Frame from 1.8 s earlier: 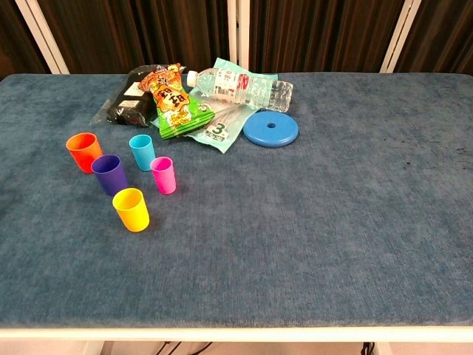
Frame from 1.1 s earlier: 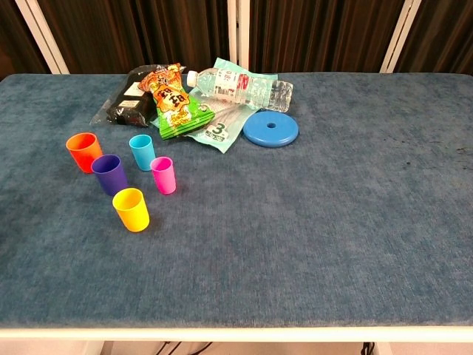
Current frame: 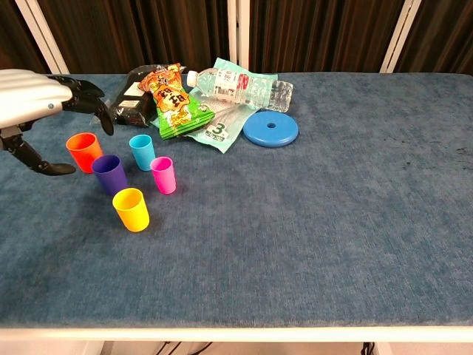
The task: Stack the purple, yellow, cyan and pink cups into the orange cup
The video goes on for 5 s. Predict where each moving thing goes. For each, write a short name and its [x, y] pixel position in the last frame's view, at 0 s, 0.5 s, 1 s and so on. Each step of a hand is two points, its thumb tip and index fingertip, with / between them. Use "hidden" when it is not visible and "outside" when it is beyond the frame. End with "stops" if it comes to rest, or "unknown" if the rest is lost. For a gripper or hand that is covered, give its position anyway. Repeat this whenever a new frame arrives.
purple cup: [110, 175] [110, 175] [109, 177] [111, 175] [86, 139] [69, 121] [72, 137] [83, 151] [84, 153] hidden hidden
white and black robot hand: [75, 170]/[111, 134] [89, 182]/[120, 152] [96, 186]/[121, 160] [103, 182]/[124, 160] [79, 146]/[98, 123] [64, 127]/[79, 104] [64, 138]/[79, 115] [65, 137]/[85, 103] [67, 171]/[103, 125] [89, 212]/[132, 168] [111, 222]/[146, 186]

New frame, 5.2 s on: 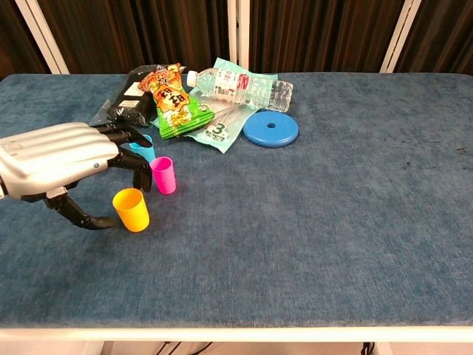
yellow cup: [132, 209] [130, 210] [116, 179] [58, 111] [50, 131] [64, 126] [83, 151] stops
white and black robot hand: [115, 223]/[147, 191] [118, 219]/[140, 193] [104, 189]/[124, 160] [48, 120]/[61, 92] [41, 136]/[51, 113] [54, 132]/[64, 108] [61, 141]/[76, 111] [104, 139]/[132, 98] [131, 157]/[155, 125] [136, 160]/[153, 135] [139, 154]/[149, 132]

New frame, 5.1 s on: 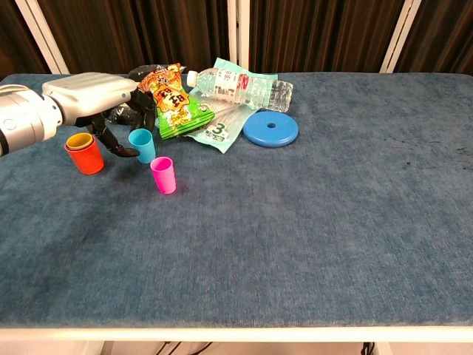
cyan cup: [143, 146] [92, 101] [62, 121] [76, 139] hidden hidden hidden hidden hidden hidden [83, 150]
pink cup: [163, 175] [163, 175] [163, 175] [163, 175] [163, 175] [163, 175] [163, 175] [163, 175] [163, 175] [159, 165] [131, 129]
white and black robot hand: [139, 153]/[149, 132] [88, 109]/[93, 83] [59, 127]/[62, 103] [63, 138]/[71, 112] [84, 153]/[102, 121] [125, 174]/[151, 137] [147, 184]/[171, 152] [157, 186]/[178, 158] [158, 185]/[173, 163] [155, 175]/[168, 153] [127, 139]/[139, 116]

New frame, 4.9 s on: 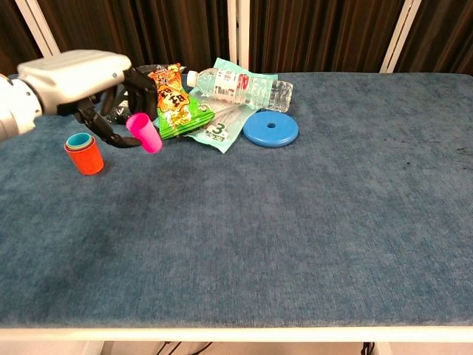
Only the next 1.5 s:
pink cup: [144, 132] [64, 115] [67, 132] [82, 149]
white and black robot hand: [140, 143]/[152, 119] [60, 124]/[70, 102] [61, 135]/[72, 112] [67, 135]/[84, 99]

